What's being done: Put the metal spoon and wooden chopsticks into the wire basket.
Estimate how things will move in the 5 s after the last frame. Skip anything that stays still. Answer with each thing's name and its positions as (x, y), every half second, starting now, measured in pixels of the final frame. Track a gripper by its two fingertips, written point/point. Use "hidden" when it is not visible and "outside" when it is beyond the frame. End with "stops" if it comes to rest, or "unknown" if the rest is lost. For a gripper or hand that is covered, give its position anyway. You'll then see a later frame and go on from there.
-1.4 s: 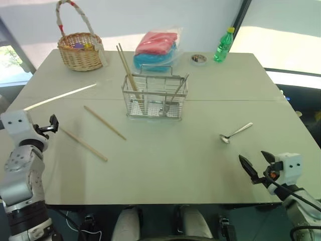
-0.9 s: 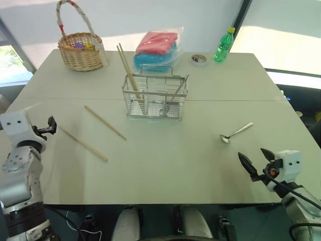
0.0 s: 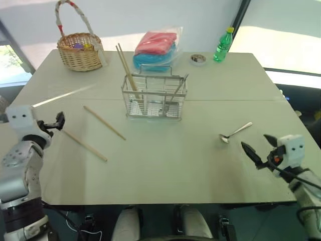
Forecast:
metal spoon: (235, 133) (235, 133) (235, 133) (235, 132) (231, 131) (224, 129) (225, 129) (226, 129) (227, 129) (226, 130) (224, 128)
left gripper: (29, 115)/(62, 113) (83, 108)/(105, 116) (136, 101)/(148, 119) (154, 88)/(162, 108) (170, 112)/(174, 133) (174, 115)/(178, 135) (175, 112)/(179, 133) (174, 111)/(179, 131) (173, 107)/(178, 127) stops
right gripper: (241, 142)/(264, 135) (240, 137)/(250, 125) (239, 133)/(235, 115) (234, 135)/(224, 115) (225, 140)/(215, 123) (217, 132)/(209, 129) (217, 134)/(216, 130) (220, 133)/(216, 128) (221, 132)/(217, 127) (220, 132)/(217, 128) (217, 131)/(215, 128)

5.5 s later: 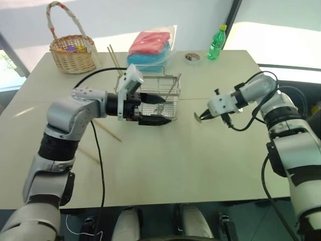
metal spoon: (213, 113) (194, 82) (183, 34) (171, 76) (163, 97) stops
wooden chopstick: (82, 144) (82, 144) (82, 144) (82, 144) (82, 144) (82, 144) (82, 144) (82, 144) (76, 147) (56, 116) (94, 84)
left gripper: (166, 101)/(172, 120) (146, 88)/(153, 109) (132, 79)/(141, 100) (129, 75)/(140, 96) (110, 57)/(126, 76) (55, 86)/(81, 86) (40, 126)/(62, 123) (53, 135)/(70, 126) (60, 133)/(63, 131) (36, 95)/(39, 93) (85, 54)/(88, 54)
right gripper: (201, 119)/(200, 117) (192, 84)/(192, 81) (181, 34)/(182, 31) (164, 66)/(172, 56) (175, 54)/(187, 34) (181, 117)/(184, 88) (178, 129)/(181, 103) (177, 130)/(182, 103) (180, 128)/(185, 103) (184, 128)/(189, 102) (187, 120)/(195, 95)

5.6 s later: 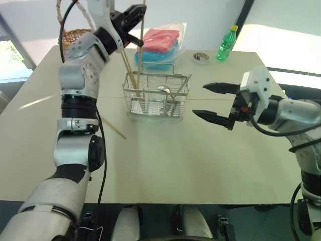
wooden chopstick: (141, 46) (133, 63) (131, 70) (132, 71) (132, 71) (132, 71) (132, 71) (132, 71) (132, 71) (131, 71) (130, 72)
wooden chopstick: (104, 123) (104, 123) (104, 123) (104, 123) (104, 123) (101, 124) (91, 123) (100, 86) (123, 43) (130, 53) (129, 65)
left gripper: (143, 6)/(146, 8) (126, 9)/(144, 12) (66, 17)/(92, 16) (65, 90)/(88, 84) (83, 110)/(103, 102) (87, 112)/(90, 110) (75, 110)/(78, 109) (90, 64)/(93, 64) (119, 11)/(122, 11) (123, 4)/(134, 6) (113, 10)/(136, 13)
right gripper: (192, 110)/(203, 86) (193, 107)/(204, 83) (193, 104)/(205, 81) (191, 108)/(201, 85) (192, 126)/(199, 101) (190, 130)/(197, 105) (187, 121)/(195, 95) (189, 111)/(199, 85) (193, 101)/(205, 76) (195, 97)/(207, 73) (197, 93)/(210, 70)

